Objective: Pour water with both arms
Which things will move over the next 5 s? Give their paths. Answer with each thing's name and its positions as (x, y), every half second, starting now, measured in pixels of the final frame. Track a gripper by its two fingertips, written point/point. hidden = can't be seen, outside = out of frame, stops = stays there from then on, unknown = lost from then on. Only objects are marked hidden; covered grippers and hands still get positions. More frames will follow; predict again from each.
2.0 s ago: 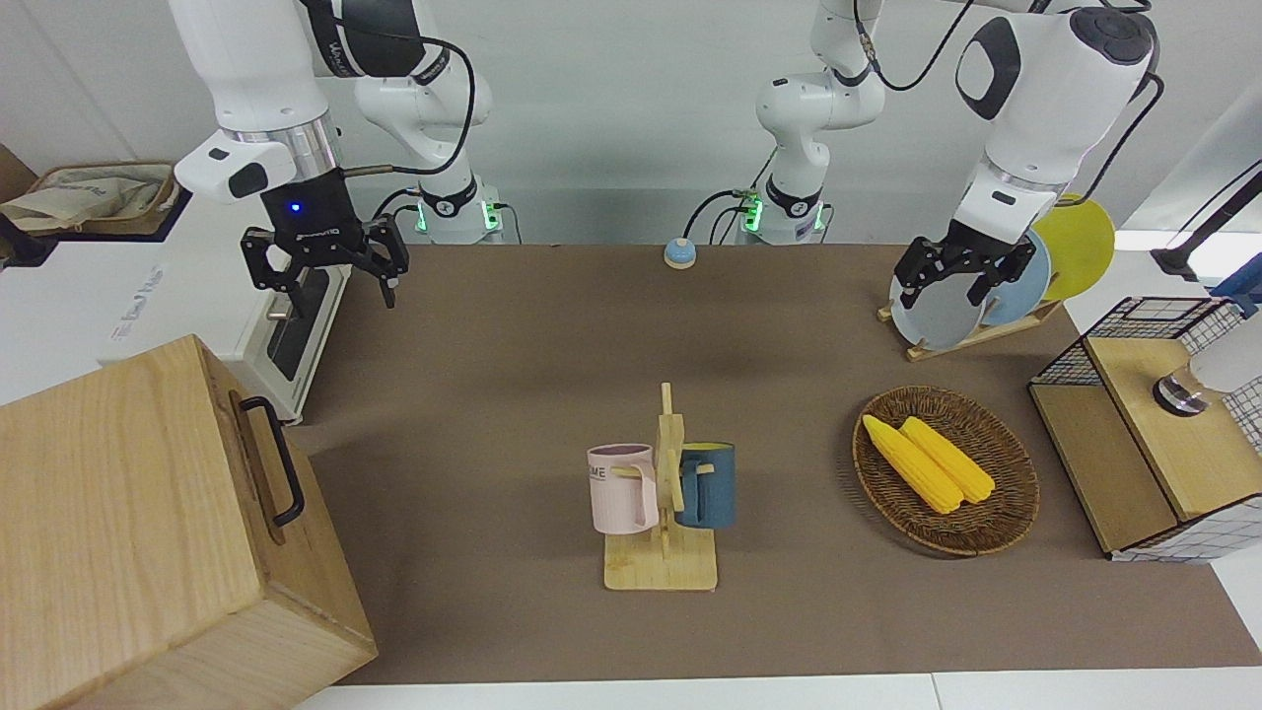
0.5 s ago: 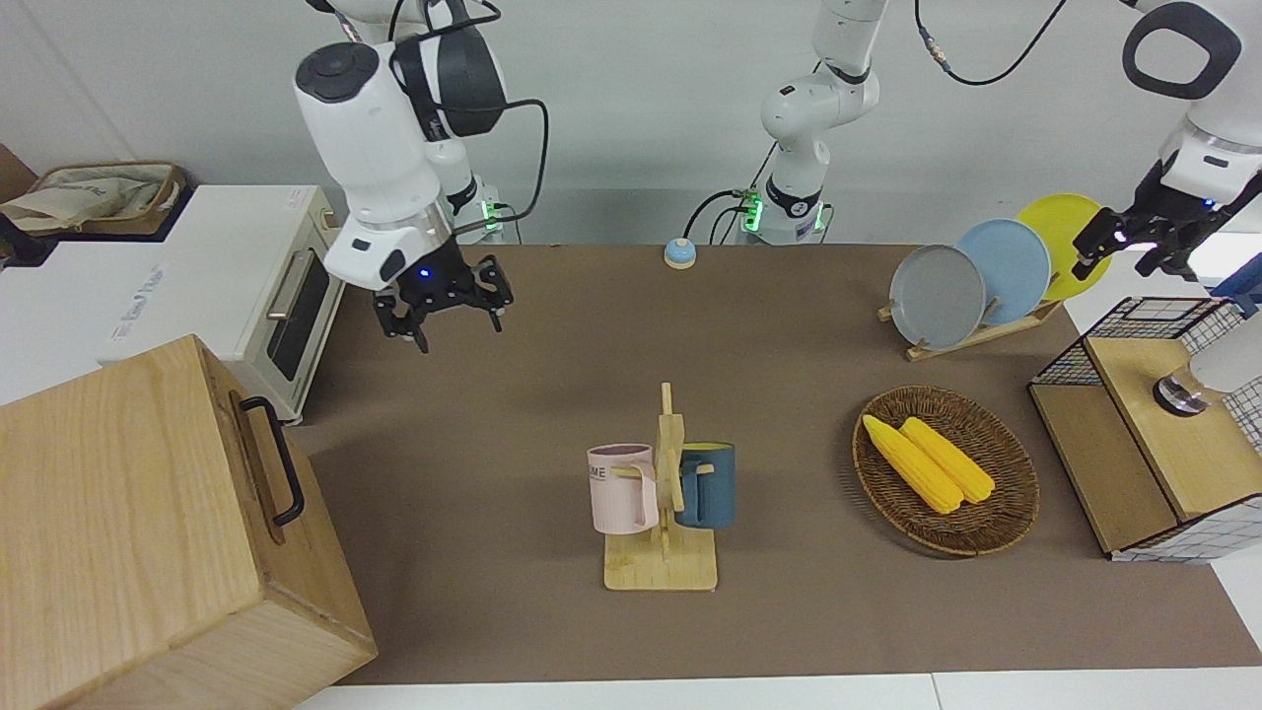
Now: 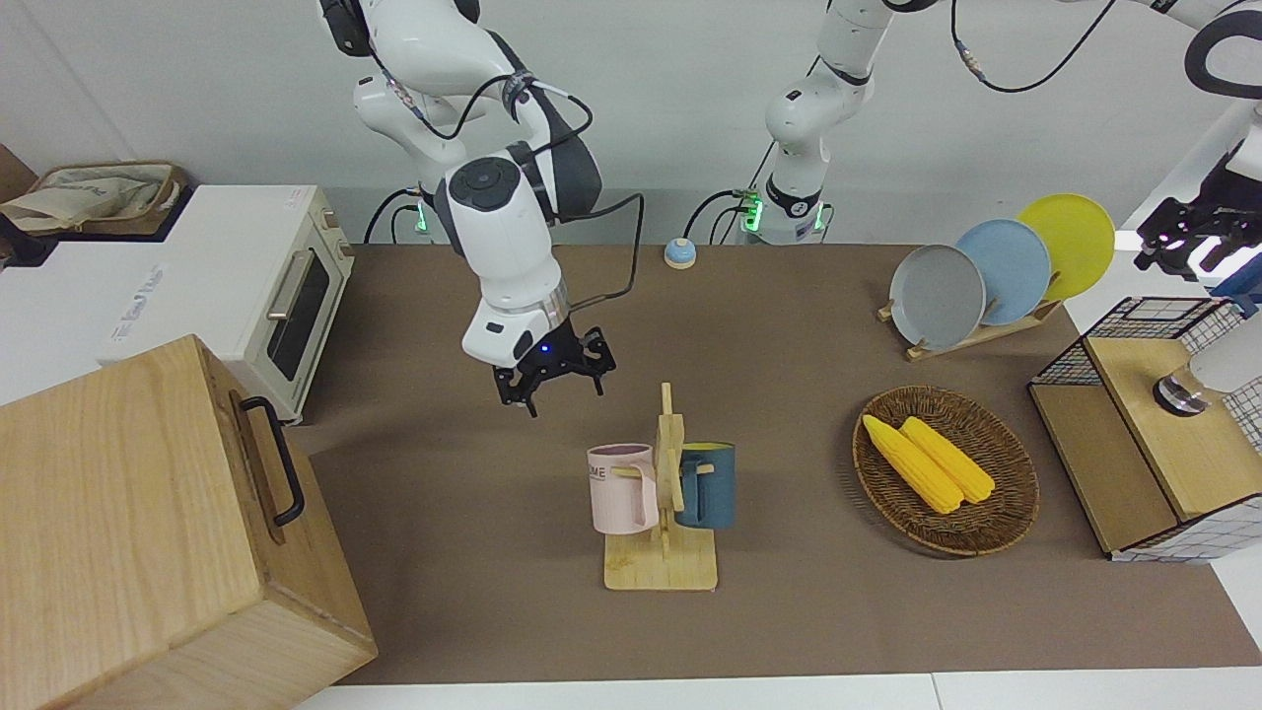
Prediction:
pink mug: (623, 489) (623, 489) (623, 489) (623, 489) (623, 490) (620, 491) (617, 492) (611, 495) (582, 496) (547, 496) (510, 488)
white bottle with steel cap: (1227, 365) (1227, 365) (1227, 365) (1227, 365) (1227, 365) (1229, 366) (1230, 367) (1230, 367) (1239, 354) (1247, 341) (1242, 338)
left gripper: (534, 416)/(599, 392) (545, 451)/(612, 428) (552, 467)/(611, 445) (561, 480)/(605, 458) (574, 487)/(594, 465) (581, 487)/(590, 470) (579, 488)/(587, 472) (571, 491)/(579, 473) (541, 491)/(549, 474) (506, 490)/(514, 474) (471, 484)/(479, 466)
right gripper: (1140, 268)/(1207, 270) (1166, 272)/(1218, 296) (1187, 314)/(1230, 312) (1198, 351)/(1236, 326) (1195, 368)/(1231, 339) (1202, 374)/(1228, 346) (1207, 379)/(1227, 349) (1207, 379)/(1227, 349) (1220, 368)/(1238, 337) (1232, 356)/(1250, 325) (1232, 354)/(1249, 322)

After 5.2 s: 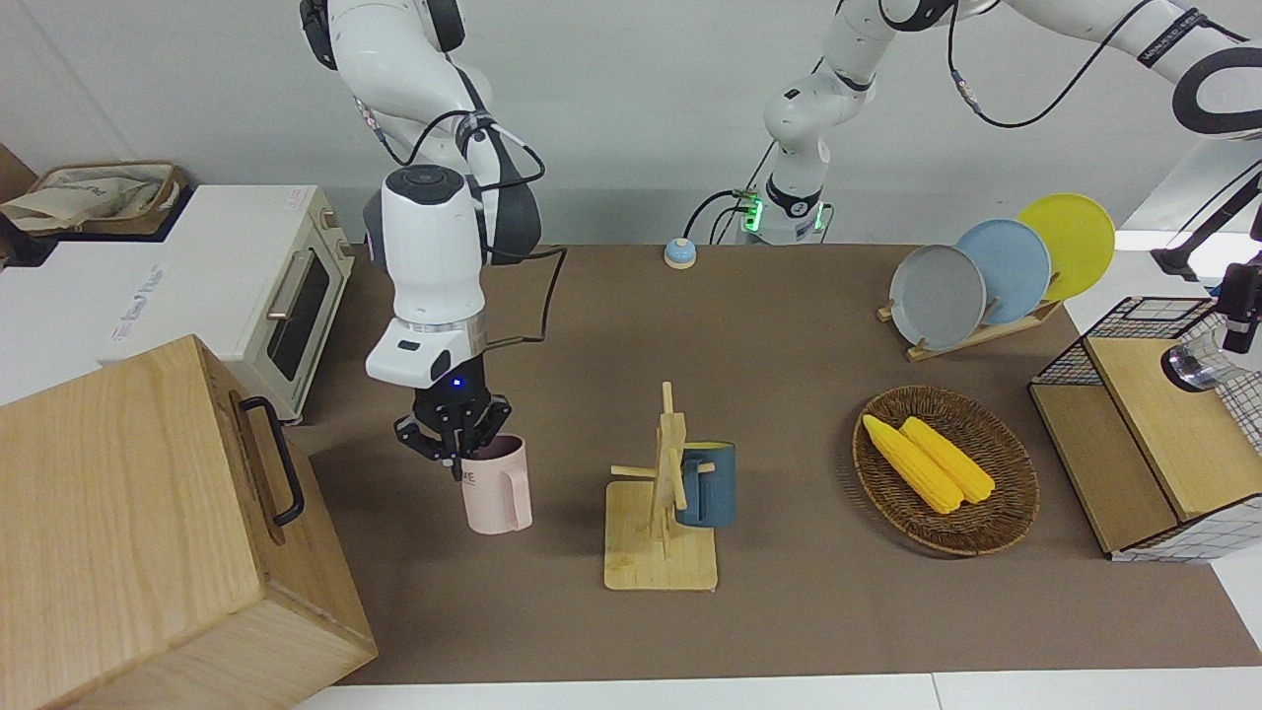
pink mug: (495, 485) (512, 413) (590, 379) (673, 360) (717, 361) (752, 354) (757, 364) stops
white bottle with steel cap: (1240, 337) (1198, 330) (1110, 314) (1025, 300) (975, 286) (956, 284) (956, 285) (950, 288) (938, 293) (925, 298) (882, 301)
left gripper: (457, 481)/(465, 463) (478, 413)/(491, 395) (560, 376)/(574, 361) (646, 353)/(660, 341) (693, 352)/(706, 339) (726, 348)/(740, 334) (726, 354)/(751, 341) (701, 350)/(738, 341) (647, 335)/(697, 331) (594, 320)/(657, 321) (481, 333)/(550, 334)
right gripper: (1232, 353)/(1248, 321) (1175, 351)/(1191, 314) (1073, 335)/(1095, 297) (990, 318)/(1019, 284) (943, 302)/(974, 272) (925, 302)/(958, 272) (925, 303)/(958, 273) (919, 305)/(954, 276) (905, 309)/(946, 281) (892, 312)/(937, 286) (851, 314)/(900, 291)

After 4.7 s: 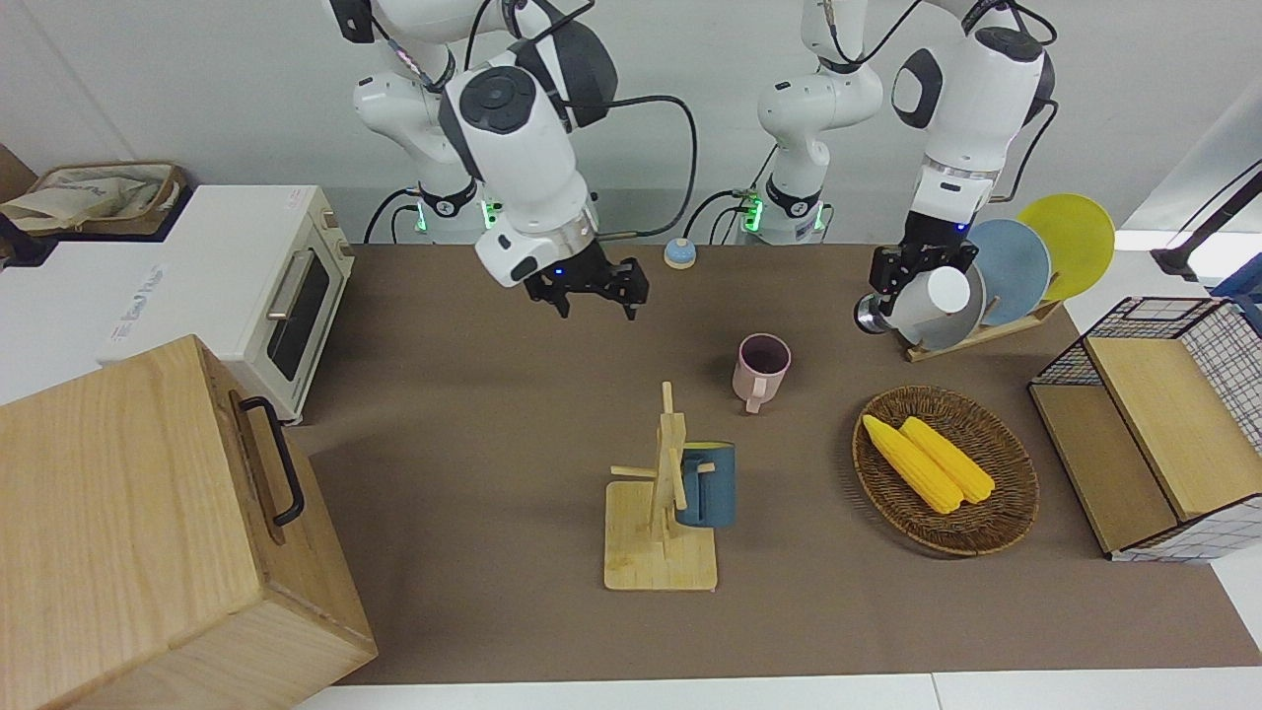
white bottle with steel cap: (915, 300) (854, 300) (800, 281) (776, 278) (770, 292) (768, 297) (767, 301) stops
left gripper: (564, 318)/(631, 319) (412, 346)/(483, 345) (323, 352)/(400, 349) (310, 349)/(388, 345) (310, 347)/(390, 342) (307, 340)/(390, 335) (304, 332)/(389, 328) stops
right gripper: (883, 314)/(931, 288) (823, 312)/(874, 293) (774, 286)/(821, 276) (751, 280)/(800, 274) (744, 292)/(795, 286) (743, 296)/(793, 291) stops

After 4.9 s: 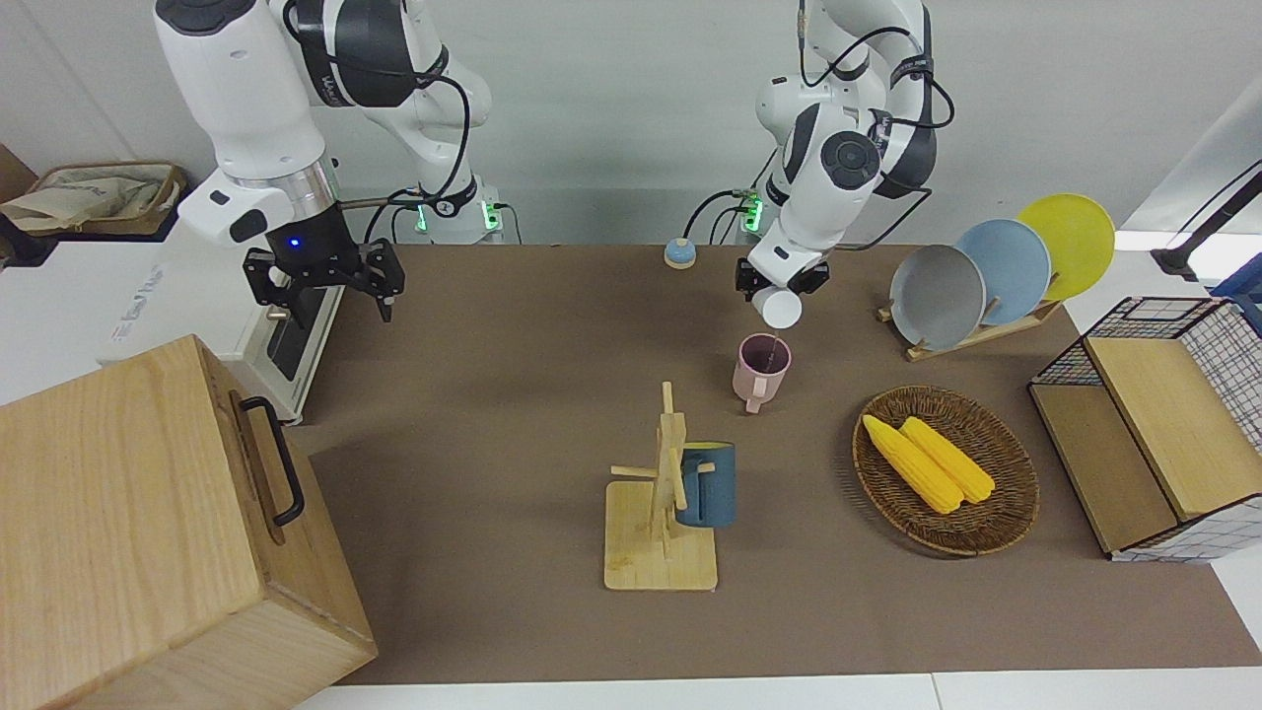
white bottle with steel cap: (775, 306) (777, 299) (779, 295) (780, 301) (819, 309) (926, 304) (1050, 299) (1158, 310) (1219, 330) (1230, 355) (1242, 380)
right gripper: (749, 302)/(797, 296) (751, 299)/(800, 292) (753, 297)/(803, 289) (753, 304)/(804, 295) (790, 318)/(839, 302) (897, 320)/(932, 292) (1021, 320)/(1040, 285) (1131, 330)/(1144, 294) (1199, 345)/(1211, 311) (1214, 369)/(1227, 335) (1228, 393)/(1242, 359)

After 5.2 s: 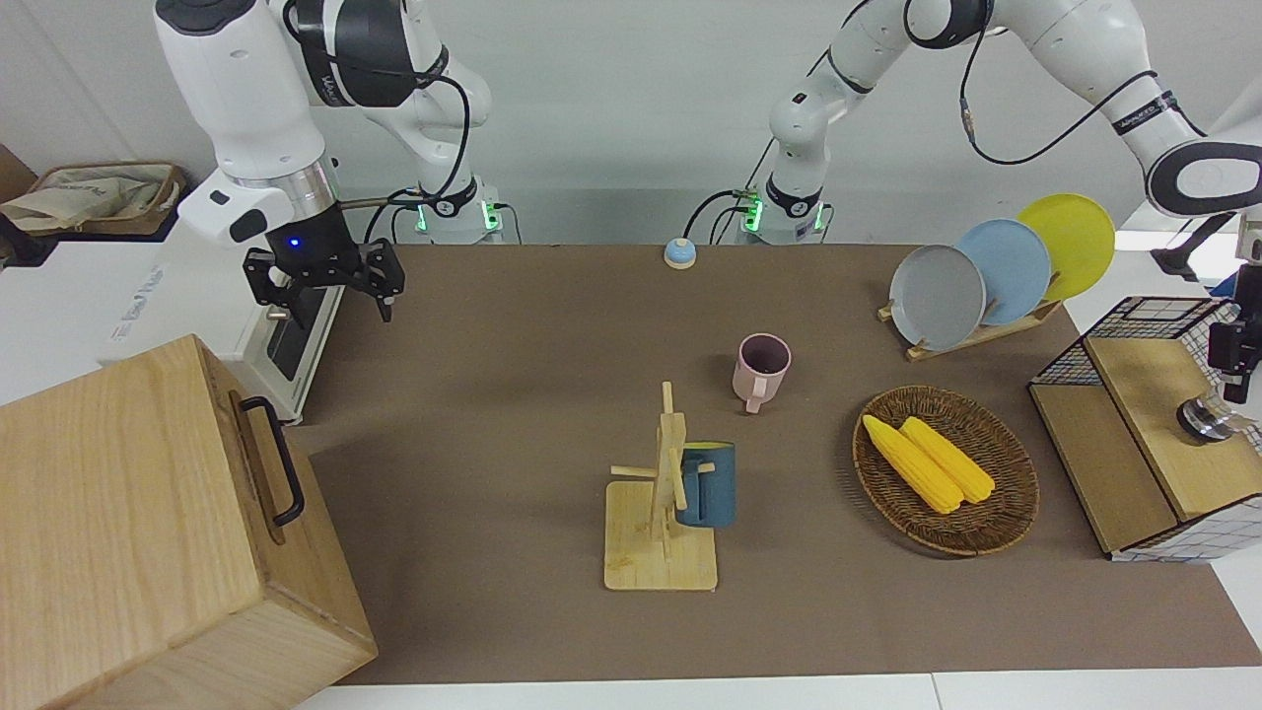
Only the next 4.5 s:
right gripper: (1234, 402)/(1248, 369) (1229, 406)/(1245, 372) (1228, 406)/(1246, 371) (1227, 399)/(1250, 362) (1227, 387)/(1250, 347) (1212, 362)/(1247, 326) (1175, 318)/(1230, 306) (1115, 304)/(1175, 295) (1033, 300)/(1095, 294) (923, 302)/(993, 301)

